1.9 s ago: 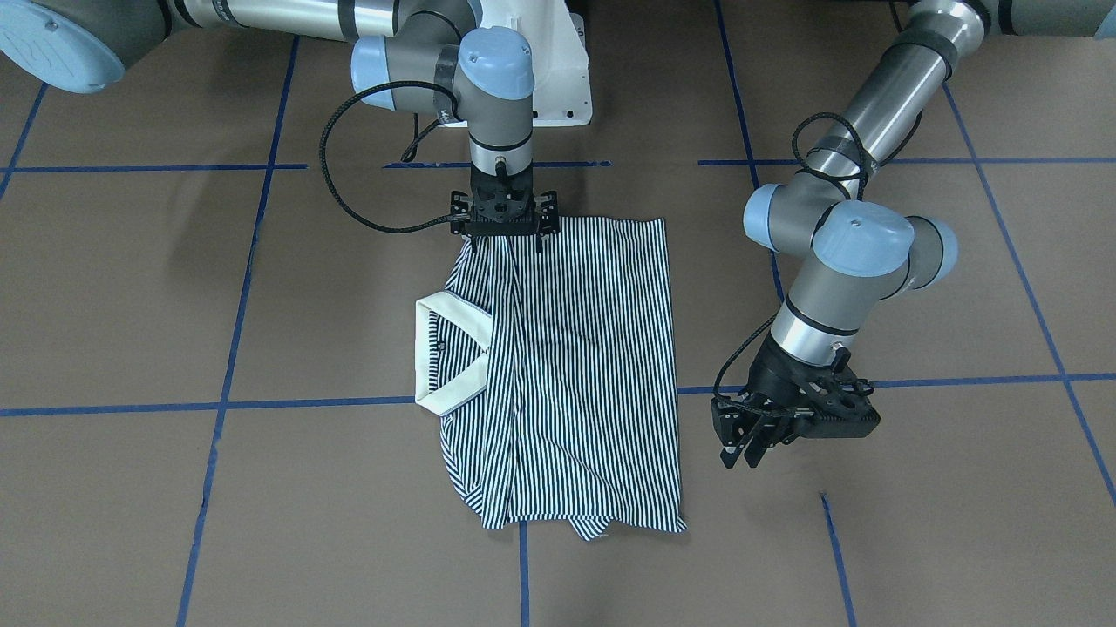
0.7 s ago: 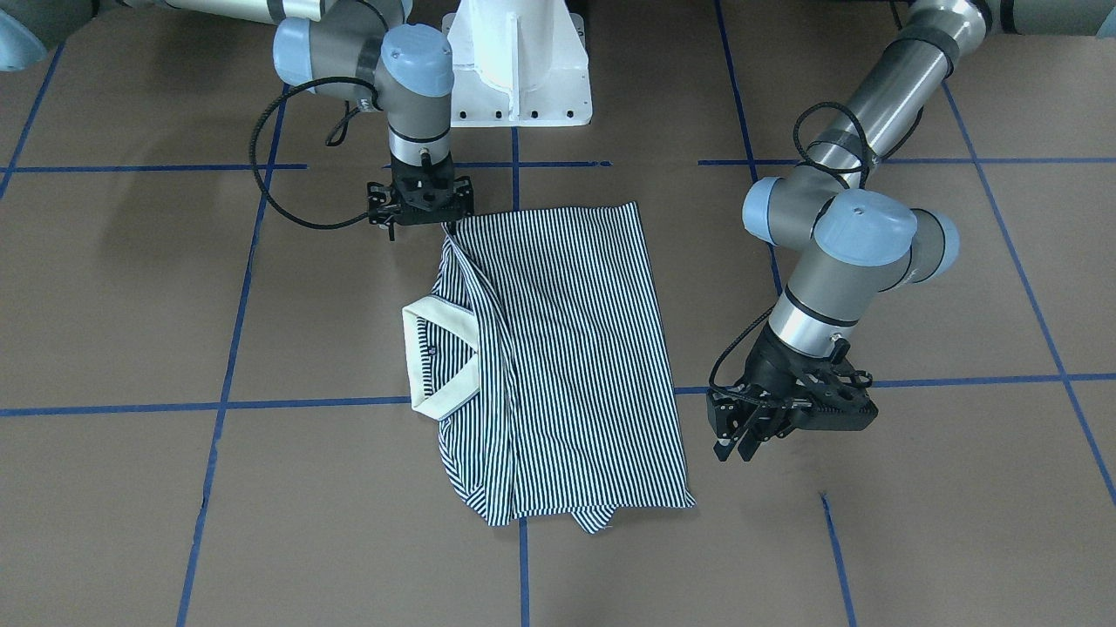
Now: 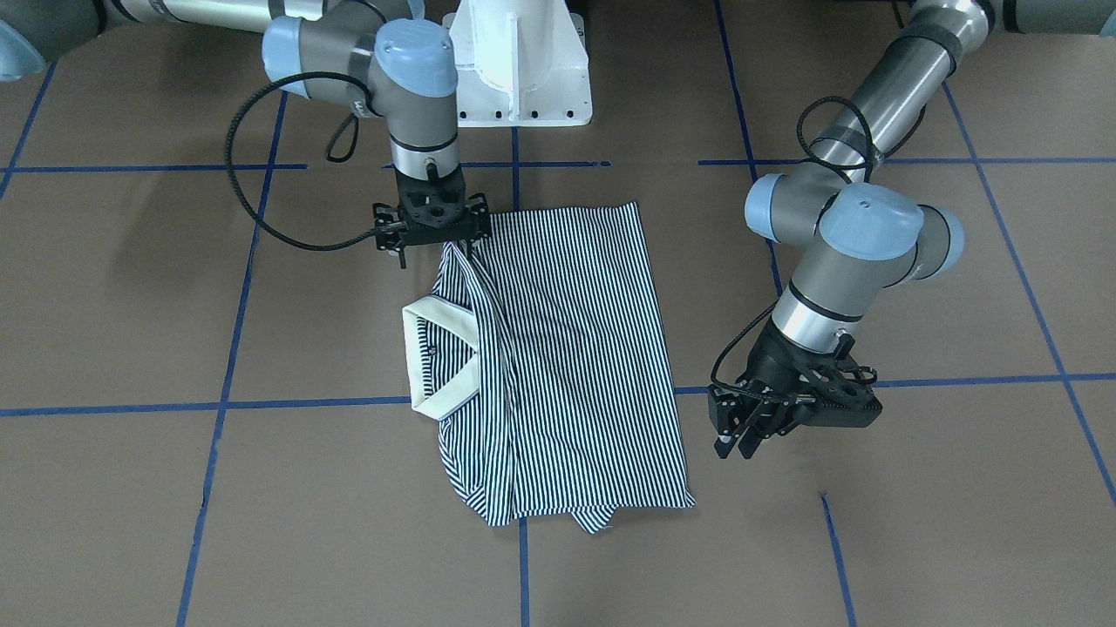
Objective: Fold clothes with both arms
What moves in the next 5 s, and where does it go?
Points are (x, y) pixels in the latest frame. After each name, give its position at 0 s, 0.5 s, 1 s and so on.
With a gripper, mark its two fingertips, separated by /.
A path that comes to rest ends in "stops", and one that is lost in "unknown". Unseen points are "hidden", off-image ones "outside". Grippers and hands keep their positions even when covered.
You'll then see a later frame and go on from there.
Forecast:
robot's left gripper: (740, 458)/(718, 458) (744, 451)/(722, 450) (744, 450)/(722, 449) (744, 449)/(722, 448) (744, 449)/(721, 448) (749, 451)/(726, 450) (756, 446)/(733, 444) (762, 441)/(740, 440) stops
robot's right gripper: (472, 260)/(412, 267) (505, 276)/(447, 282) (499, 280)/(442, 286) (487, 286)/(431, 292) (426, 289)/(367, 298) (382, 297)/(320, 307) (460, 322)/(397, 330) (488, 327)/(429, 334) (483, 329)/(424, 336) (474, 336)/(414, 343) (444, 351)/(383, 360)

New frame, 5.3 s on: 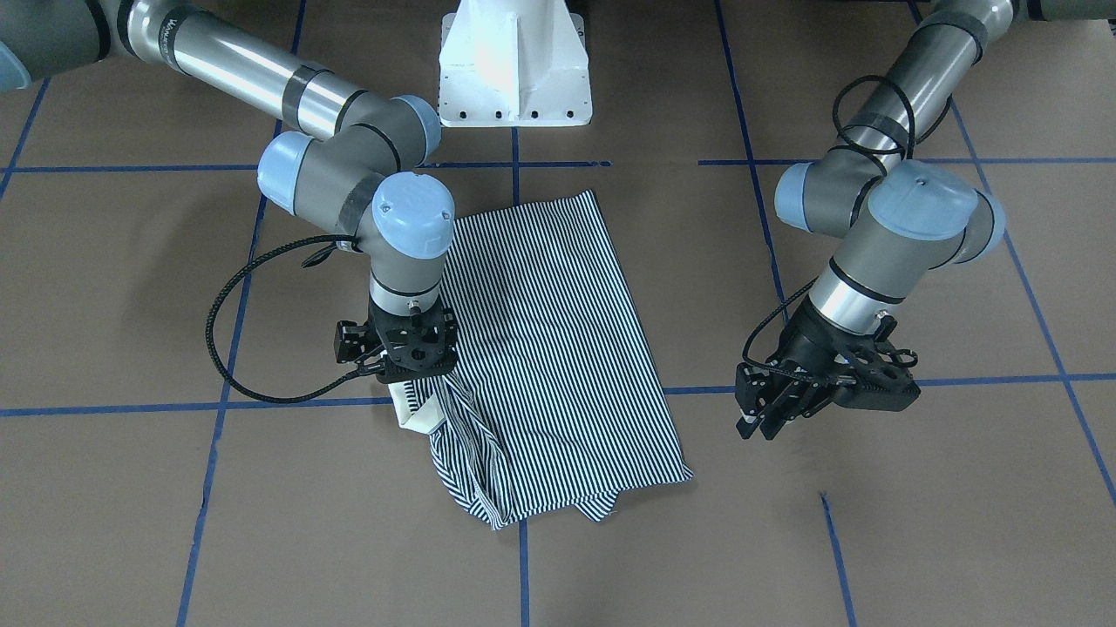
robot's left gripper: (762, 440)/(740, 438) (763, 440)/(741, 439) (770, 428)/(748, 427) (776, 420)/(755, 418) stops
robot's right gripper: (426, 359)/(364, 369) (408, 366)/(343, 377) (473, 382)/(405, 389) (500, 408)/(435, 414) (477, 435)/(412, 441) (399, 488)/(326, 501) (435, 456)/(360, 462) (462, 341)/(402, 332) (459, 259)/(413, 245) (454, 259)/(411, 243) (447, 264)/(405, 246)

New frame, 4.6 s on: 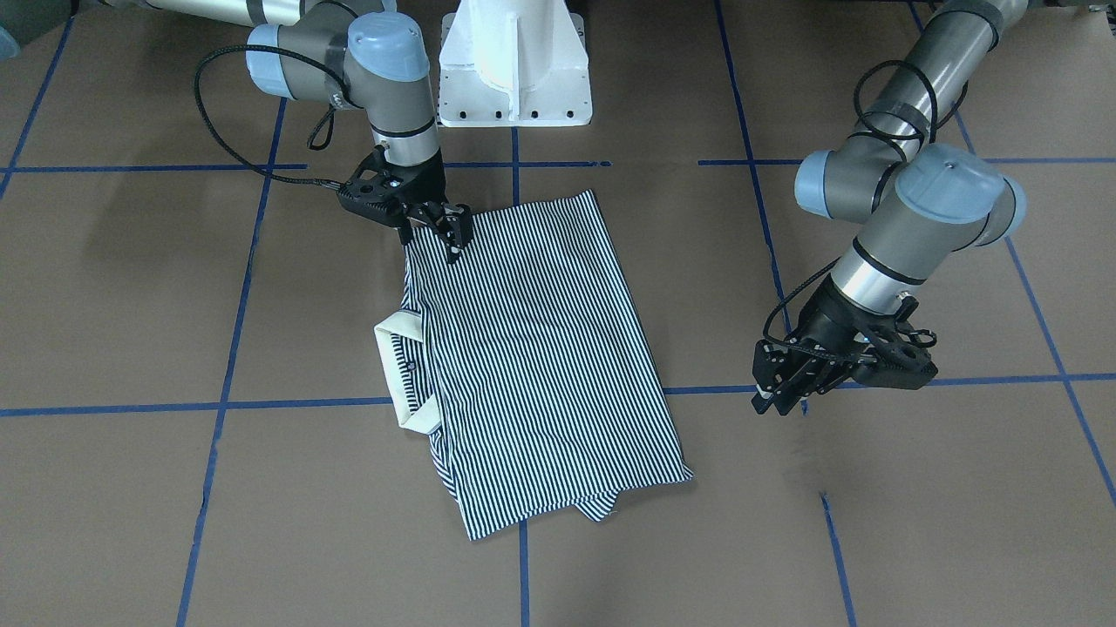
striped shirt with white collar: (537, 361) (537, 361) (537, 361) (537, 361) (537, 361) (534, 355) (530, 348) (527, 340) (523, 331) stops
robot's left gripper: (776, 415)/(755, 414) (776, 415)/(755, 413) (777, 414)/(755, 412) (776, 413)/(754, 411) (776, 413)/(754, 411) (761, 393)/(740, 391) (689, 253)/(669, 252) (628, 202)/(608, 204) (620, 183)/(599, 188) stops
robot's right gripper: (453, 261)/(410, 244) (446, 263)/(404, 245) (440, 262)/(403, 245) (437, 258)/(408, 246) (426, 252)/(423, 251) (434, 238)/(432, 237) (447, 206)/(445, 205) (445, 194)/(442, 193) stops

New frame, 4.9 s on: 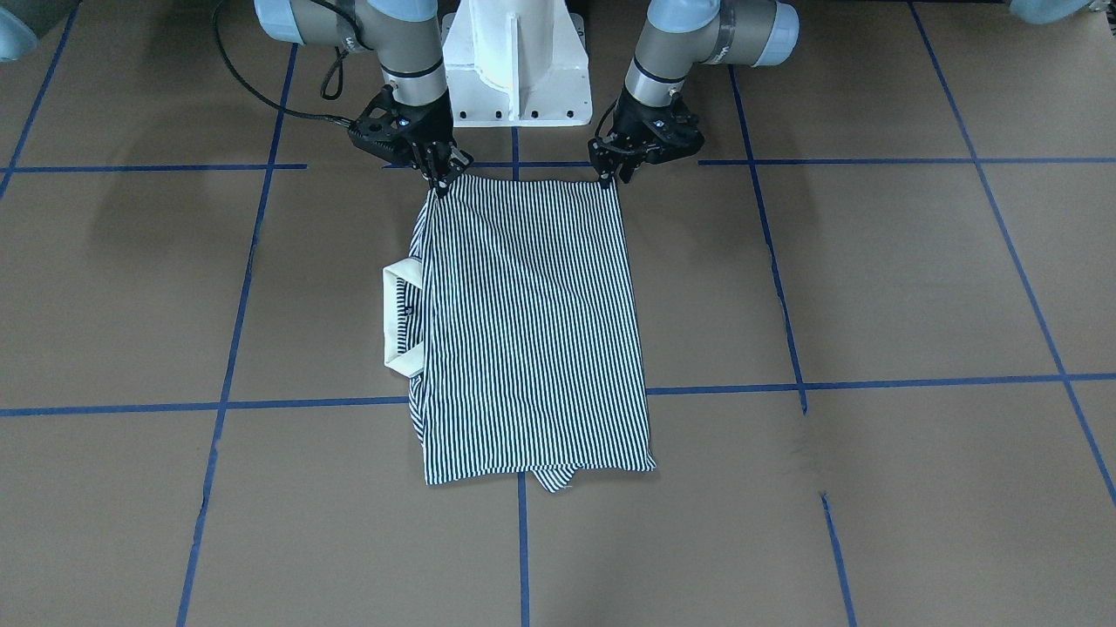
striped shirt with white collar: (523, 331) (522, 323) (521, 316) (520, 315) (522, 339) (524, 363) (524, 371) stops
robot's left gripper: (620, 185)/(600, 190) (614, 186)/(598, 190) (600, 184)/(599, 184) (597, 145)/(596, 145) (621, 237)/(620, 237) (639, 312)/(638, 312) (647, 386)/(646, 386) (683, 446)/(660, 451) (615, 389)/(615, 390) (621, 362)/(621, 362) (654, 359)/(653, 359)
robot's right gripper: (442, 195)/(440, 194) (440, 196)/(437, 195) (440, 195)/(437, 194) (434, 173)/(432, 172) (425, 257)/(422, 255) (450, 357)/(447, 356) (455, 435)/(443, 426) (441, 511)/(392, 477) (447, 480)/(393, 449) (499, 379)/(484, 374) (509, 352)/(509, 352)

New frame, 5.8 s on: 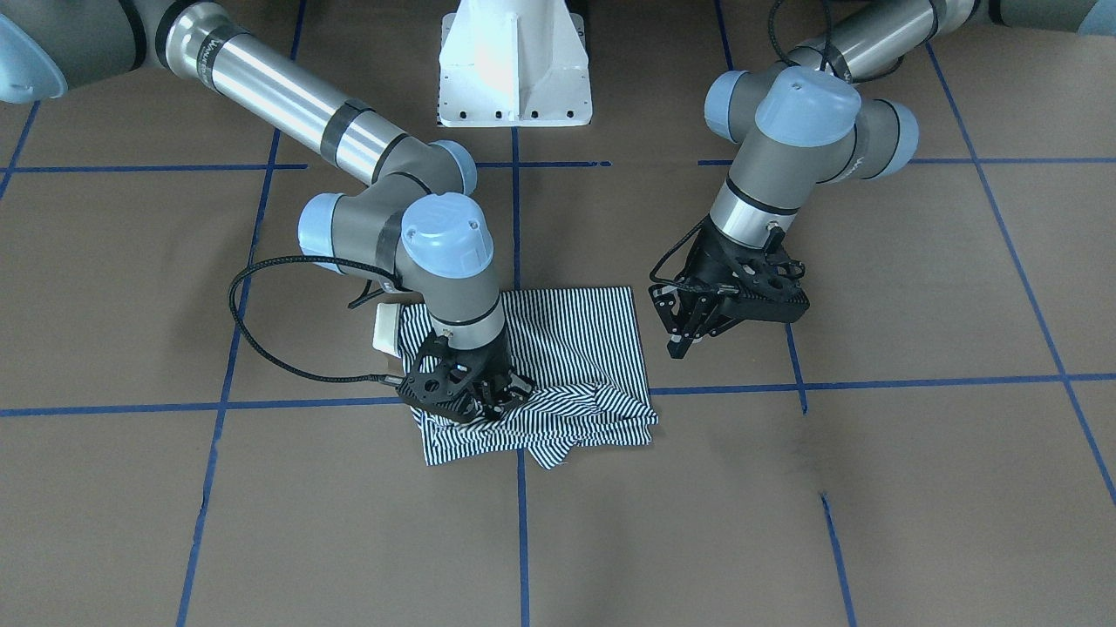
robot's left gripper: (672, 359)/(671, 359) (677, 350)/(676, 350) (619, 358)/(618, 358) (587, 374)/(587, 374) (580, 376)/(580, 376) (576, 374)/(575, 374) (590, 436)/(590, 436) (641, 506)/(640, 506) (855, 530)/(855, 530) outside outside
robot's right gripper: (497, 412)/(497, 412) (460, 515)/(460, 515) (352, 563)/(352, 563) (307, 549)/(307, 549) (308, 544)/(308, 544) (312, 541)/(312, 541) (314, 538)/(314, 538) (313, 533)/(313, 533) (140, 551)/(140, 551) outside outside

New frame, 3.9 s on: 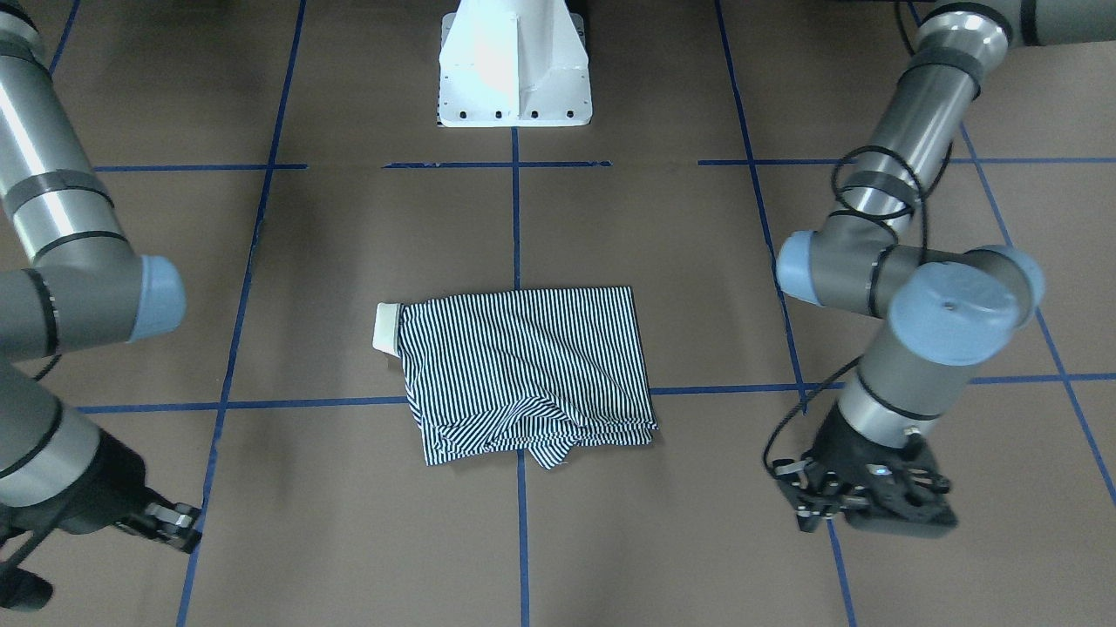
robot's left gripper: (795, 530)/(794, 530) (1096, 498)/(1095, 498) outside outside outside outside outside outside outside outside outside
robot's right gripper: (202, 543)/(202, 543) outside outside outside outside outside outside outside outside outside outside

